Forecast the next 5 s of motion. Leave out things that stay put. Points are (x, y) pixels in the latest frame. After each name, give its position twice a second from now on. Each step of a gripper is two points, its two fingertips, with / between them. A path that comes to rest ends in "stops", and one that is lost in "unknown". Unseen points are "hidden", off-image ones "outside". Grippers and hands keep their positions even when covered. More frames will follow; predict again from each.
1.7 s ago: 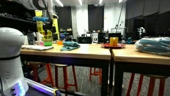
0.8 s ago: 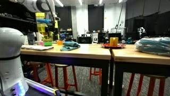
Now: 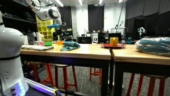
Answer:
teal cloth towel: (71, 46) (71, 46) (71, 46) (71, 46) (71, 45) (72, 44) (73, 42) (73, 43) (74, 45) stops
gripper: (63, 41)/(57, 41) (66, 43)/(60, 43) (67, 44)/(63, 45) (66, 43)/(65, 43) (70, 37)/(70, 37) (73, 31)/(73, 31) (76, 28)/(76, 28) (80, 28)/(79, 28) (83, 28)/(81, 27) (85, 25)/(79, 25) (78, 26)/(72, 25)

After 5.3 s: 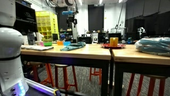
gripper: (74, 28)/(69, 28) (69, 37)/(64, 37) (67, 44)/(62, 44) (68, 44)/(64, 45) (69, 44)/(64, 45) (68, 45)/(64, 46) (67, 46)/(65, 47) (66, 46)/(66, 46) (68, 44)/(68, 44) (69, 39)/(69, 39) (69, 33)/(69, 33)

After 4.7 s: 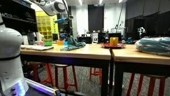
teal cloth towel: (74, 45) (75, 43) (76, 42) (77, 42) (78, 41) (79, 41) (79, 42) (81, 42) (82, 44) stops
gripper: (69, 37)/(69, 37) (70, 31)/(70, 31) (75, 27)/(75, 27) (81, 26)/(81, 26) (83, 26)/(83, 26) (83, 26)/(83, 26) (87, 27)/(86, 27) (92, 29)/(92, 29) (95, 34)/(95, 34) (96, 34)/(96, 34) (96, 34)/(96, 34)

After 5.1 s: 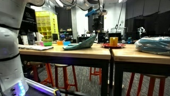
teal cloth towel: (83, 44) (83, 44) (83, 44) (81, 45) (80, 47) stops
gripper: (96, 34)/(96, 34) (96, 34)/(96, 34) (96, 34)/(96, 34) (96, 35)/(96, 35) (98, 35)/(95, 35) (98, 34)/(93, 35) (94, 37)/(88, 37) (87, 39)/(81, 39) (81, 41)/(75, 41) (78, 42)/(72, 41) (77, 41)/(71, 41)

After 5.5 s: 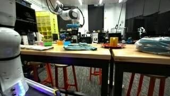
gripper: (77, 41)/(71, 41) (78, 41)/(71, 41) (77, 42)/(72, 41) (80, 42)/(75, 42) (82, 43)/(77, 43) (81, 44)/(80, 44) (81, 42)/(81, 42) (81, 39)/(81, 39) (82, 38)/(81, 38) (83, 38)/(82, 38) (84, 39)/(84, 39)

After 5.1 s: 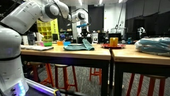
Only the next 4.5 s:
gripper: (85, 39)/(85, 39) (88, 41)/(88, 41) (91, 41)/(89, 41) (92, 40)/(87, 41) (88, 40)/(82, 40) (80, 39)/(74, 39) (71, 41)/(66, 40) (66, 44)/(61, 42) (67, 45)/(62, 43) (68, 45)/(64, 43)

